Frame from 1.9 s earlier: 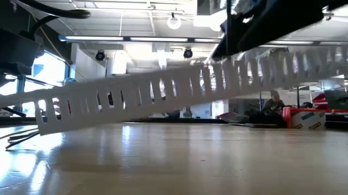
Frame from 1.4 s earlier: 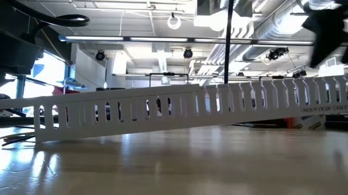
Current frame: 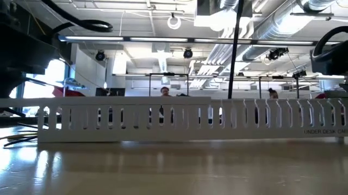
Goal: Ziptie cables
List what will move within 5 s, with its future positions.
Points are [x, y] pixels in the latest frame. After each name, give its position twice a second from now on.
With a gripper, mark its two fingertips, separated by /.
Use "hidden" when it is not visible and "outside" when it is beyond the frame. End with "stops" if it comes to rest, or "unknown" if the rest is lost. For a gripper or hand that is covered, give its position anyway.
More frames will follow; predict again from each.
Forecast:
white slotted cable duct: [198, 120] [189, 121] [191, 120] [196, 120] [199, 120] [211, 121] [213, 121] [212, 120] [211, 120] [212, 120] [214, 120]
black zip tie: [234, 57] [223, 58] [226, 58] [230, 58] [231, 59] [237, 60] [243, 59] stops
bundle of colored cables: [188, 129] [180, 130] [182, 130] [187, 129] [189, 129] [201, 131] [202, 130] [201, 130] [200, 130] [201, 130] [203, 130]
robot's left gripper: outside outside outside outside outside [4, 125]/outside [1, 125]/outside outside outside [4, 128]/outside [26, 126]/outside
robot's right gripper: outside outside [314, 34]/[273, 46] [228, 104]/[215, 102] [217, 123]/[208, 118] [221, 125]/[215, 123] [242, 131]/[219, 128] [267, 72]/[241, 74] outside outside outside

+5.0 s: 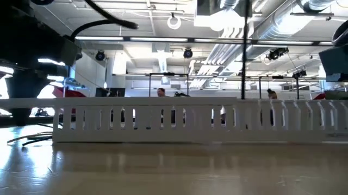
white slotted cable duct: [214, 120] [197, 122] [194, 122] [196, 122] [198, 122] [203, 121] [204, 109] [208, 80] [204, 98] [193, 103] [185, 116]
black zip tie: [244, 60] [225, 61] [224, 61] [228, 61] [230, 61] [228, 61] [227, 53] [230, 36] [231, 46] [223, 49] [222, 57]
bundle of colored cables: [203, 130] [187, 131] [184, 131] [187, 131] [188, 131] [193, 131] [193, 119] [198, 91] [194, 107] [183, 112] [176, 125]
robot's left gripper: [26, 126]/outside [1, 122]/outside outside outside [1, 124]/outside [8, 123]/outside [12, 122]/outside [13, 121]/outside outside outside outside
robot's right gripper: outside outside [301, 29]/[264, 47] [230, 85]/[213, 87] [226, 131]/[214, 122] [221, 125]/[214, 123] [229, 124]/[211, 117] [238, 75]/[220, 73] [220, 92]/[210, 93] [208, 99]/[200, 101] [200, 121]/[197, 115]

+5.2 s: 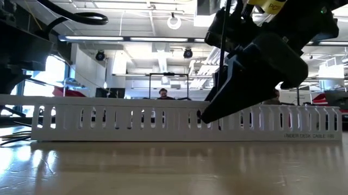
white slotted cable duct: [182, 121] [181, 121] [186, 120] [189, 120] [188, 122] [190, 122] [181, 122] [173, 122] [172, 122] [174, 122] [182, 122]
black zip tie: [222, 61] [222, 61] [220, 60] [221, 60] [226, 61] [232, 61] [222, 61] [211, 61] [208, 61] [208, 61] [212, 61]
bundle of colored cables: [173, 130] [172, 130] [177, 130] [179, 130] [179, 132] [181, 132] [172, 132] [164, 133] [163, 133] [166, 133] [172, 133]
robot's right gripper: [200, 119]/[196, 115] [202, 120]/[195, 115] [204, 119]/[198, 108] [274, 52]/[263, 50] outside outside outside [344, 48]/[320, 50] [221, 106]/[207, 100] [208, 112]/[200, 110] [209, 112]/[204, 111]

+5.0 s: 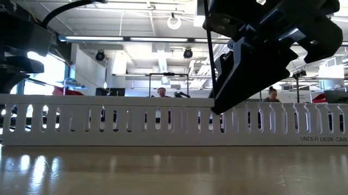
white slotted cable duct: [182, 122] [184, 122] [183, 122] [180, 122] [173, 122] [159, 121] [148, 119] [167, 115] [174, 122] [175, 122] [191, 122]
black zip tie: [212, 61] [213, 61] [212, 61] [213, 61] [213, 60] [191, 60] [170, 59] [200, 56] [216, 61] [217, 61] [240, 62]
bundle of colored cables: [172, 133] [175, 132] [174, 132] [170, 133] [164, 132] [151, 131] [141, 130] [159, 126] [165, 134] [166, 134] [182, 135]
robot's left gripper: outside outside outside outside [8, 133]/outside outside outside outside outside outside outside
robot's right gripper: [209, 112]/[204, 111] [219, 119]/[210, 115] [281, 79]/[253, 76] outside [342, 138]/[341, 138] outside outside outside [266, 58]/[243, 63] [228, 108]/[210, 106] [228, 124]/[215, 122]

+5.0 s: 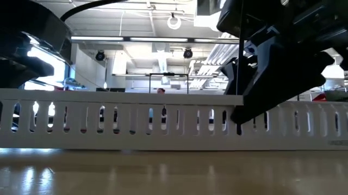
white slotted cable duct: [191, 122] [195, 122] [189, 121] [202, 121] [205, 123] [198, 122] [195, 122] [204, 122] [210, 122] [213, 118] [226, 110]
black zip tie: [240, 62] [246, 62] [245, 61] [262, 61] [271, 61] [262, 61] [256, 61] [262, 61] [264, 61] [273, 60] [294, 60]
bundle of colored cables: [182, 135] [186, 134] [180, 132] [192, 132] [196, 135] [189, 134] [186, 133] [194, 133] [200, 132] [204, 128] [220, 120]
robot's left gripper: outside [18, 127]/outside [9, 125]/outside [13, 126]/outside [28, 136]/outside [26, 135]/outside outside outside outside [31, 120]/outside [60, 94]/[35, 100]
robot's right gripper: [228, 124]/[215, 122] [239, 126]/[218, 120] [290, 92]/[251, 92] [300, 148]/[266, 133] [283, 145]/[282, 144] [277, 144]/[277, 144] [278, 145]/[278, 145] [279, 146]/[279, 146] [294, 116]/[273, 114] [294, 28]/[275, 38] outside/[301, 13]

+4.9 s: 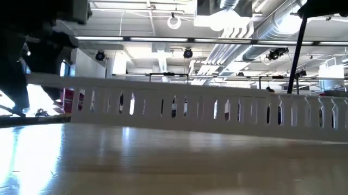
white slotted cable duct: [224, 110] [234, 111] [242, 114] [244, 121] [239, 124] [239, 124] [144, 133] [143, 130] [141, 126] [138, 125] [130, 125]
black zip tie: [296, 60] [286, 60] [270, 60] [234, 62] [201, 61] [201, 61] [168, 54] [169, 63] [170, 71] [169, 76] [166, 77]
bundle of colored cables: [217, 120] [228, 121] [236, 123] [239, 132] [234, 137] [234, 137] [152, 165] [140, 156] [127, 147] [118, 142] [110, 141]
robot's left gripper: [53, 102]/[26, 109] [81, 88]/[69, 97] [109, 99]/[102, 109] [118, 85]/[112, 97] [102, 76]/[109, 79] [80, 96]/[97, 91] [170, 93]/[188, 94] [144, 21]/[156, 9] [179, 47]/[203, 24] [180, 61]/[206, 51] [156, 118]/[180, 125]
robot's right gripper: outside/[298, 13] [318, 91]/[318, 87] outside [346, 134]/[337, 134] outside [330, 118]/[323, 119] [268, 153]/[257, 157] [170, 37]/[171, 43] outside outside [290, 4]/[278, 15]

